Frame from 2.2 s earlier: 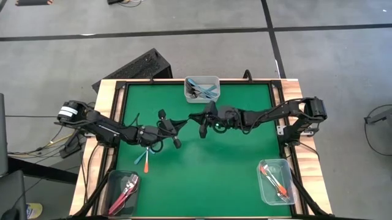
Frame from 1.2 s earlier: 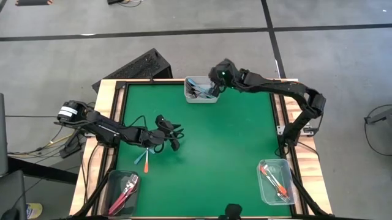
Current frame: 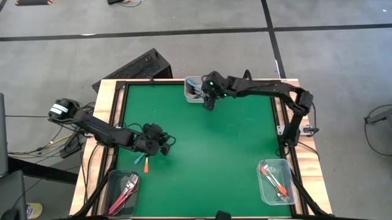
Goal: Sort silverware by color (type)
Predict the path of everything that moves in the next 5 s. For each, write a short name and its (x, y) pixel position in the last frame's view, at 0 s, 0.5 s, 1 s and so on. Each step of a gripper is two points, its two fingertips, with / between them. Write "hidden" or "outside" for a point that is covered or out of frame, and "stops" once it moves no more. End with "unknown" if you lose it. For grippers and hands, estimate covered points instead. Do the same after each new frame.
orange-handled fork: (147, 159) (147, 159) (146, 158) (141, 156) (140, 156) (139, 155) (149, 148) (160, 141) (174, 140) (188, 141) (192, 142)
robot's left gripper: (168, 133)/(171, 136) (150, 136)/(152, 137) (141, 136)/(149, 140) (149, 137)/(152, 139) (149, 140)/(151, 141) (142, 143)/(148, 147) (148, 147)/(148, 147) (159, 136)/(159, 136) (183, 137)/(183, 137) (193, 134)/(193, 134) (196, 136)/(196, 136)
robot's right gripper: (203, 97)/(207, 89) (200, 118)/(203, 111) (196, 131)/(198, 123) (196, 133)/(198, 125) (196, 134)/(198, 125) (196, 135)/(198, 127) (196, 136)/(198, 128) (197, 144)/(198, 137) (196, 144)/(197, 137) (195, 134)/(197, 126) (198, 130)/(198, 130)

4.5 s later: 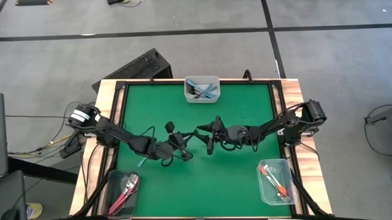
orange-handled fork: (189, 141) (192, 142) (215, 143) (247, 161) (270, 178) (274, 181) (271, 181) (269, 182) stops
robot's left gripper: (193, 134)/(193, 134) (196, 136)/(196, 136) (194, 136)/(195, 139) (191, 134)/(192, 137) (191, 131)/(192, 134) (191, 131)/(192, 134) (193, 132)/(194, 136) (188, 142)/(188, 145) (151, 145)/(153, 148) (150, 147)/(152, 150) (152, 149)/(154, 152)
robot's right gripper: (194, 134)/(197, 126) (198, 130)/(198, 130) (211, 134)/(211, 134) (242, 149)/(243, 149) (263, 162)/(263, 162) (279, 170)/(280, 169) (275, 174)/(279, 169) (247, 150)/(250, 145) (227, 128)/(230, 123) (224, 132)/(227, 127) (223, 128)/(226, 122)

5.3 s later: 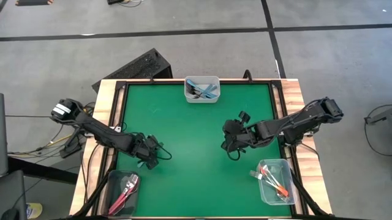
blue-handled fork: (147, 156) (165, 147) (175, 135) (178, 136) (179, 137) (187, 120) (195, 99) (199, 90) stops
robot's left gripper: (153, 152)/(154, 154) (167, 146)/(167, 146) (179, 129)/(179, 129) (181, 133)/(181, 133) (181, 133)/(181, 134) (174, 131)/(175, 134) (171, 131)/(173, 134) (169, 128)/(171, 131) (167, 129)/(169, 132) (150, 138)/(153, 139) (144, 142)/(146, 144)
robot's right gripper: (222, 129)/(226, 124) (208, 135)/(211, 130) (191, 135)/(194, 128) (184, 135)/(186, 127) (183, 132)/(183, 131) (190, 119)/(190, 119) (202, 90)/(202, 90) (204, 90)/(205, 88) (197, 80)/(202, 73) (199, 93)/(204, 85) (205, 106)/(209, 99)

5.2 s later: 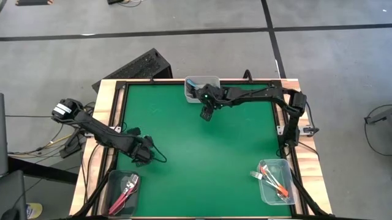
blue-handled knife: hidden hidden hidden hidden hidden (159, 141) (160, 141) (164, 140) (172, 139) (179, 141) (186, 143)
robot's left gripper: (143, 145)/(144, 148) (139, 143)/(139, 146) (136, 139)/(136, 142) (147, 144)/(147, 144) (159, 149)/(159, 149) (158, 140)/(158, 142) (157, 135)/(157, 140) (158, 139)/(158, 139) (168, 138)/(168, 138) (174, 137)/(174, 137) (182, 139)/(182, 139)
robot's right gripper: (203, 109)/(207, 102) (195, 120)/(198, 112) (193, 124)/(196, 116) (192, 127)/(195, 118) (195, 126)/(197, 117) (201, 129)/(204, 120) (207, 133)/(210, 124) (208, 138)/(210, 129) (201, 144)/(203, 135) (193, 143)/(195, 134) (195, 144)/(197, 135)

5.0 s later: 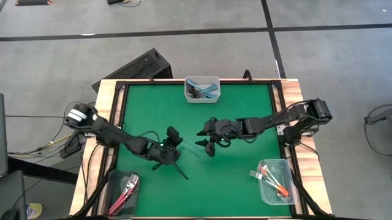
blue-handled knife: (186, 143) (194, 140) (194, 138) (196, 121) (201, 98) (201, 90) stops
robot's left gripper: (182, 139)/(182, 139) (193, 139)/(193, 139) (193, 138)/(193, 138) (190, 134)/(190, 136) (177, 133)/(177, 135) (171, 125)/(172, 127) (167, 127)/(168, 129) (167, 122)/(167, 124) (165, 119)/(165, 121) (160, 117)/(160, 119) (155, 119)/(156, 121)
robot's right gripper: (195, 144)/(197, 135) (197, 145)/(200, 136) (198, 141)/(198, 139) (201, 128)/(201, 127) (202, 98)/(203, 97) (206, 89)/(207, 85) (208, 101)/(209, 96) (224, 118)/(224, 118) (230, 117)/(230, 117) (239, 114)/(239, 114) (244, 121)/(244, 120)

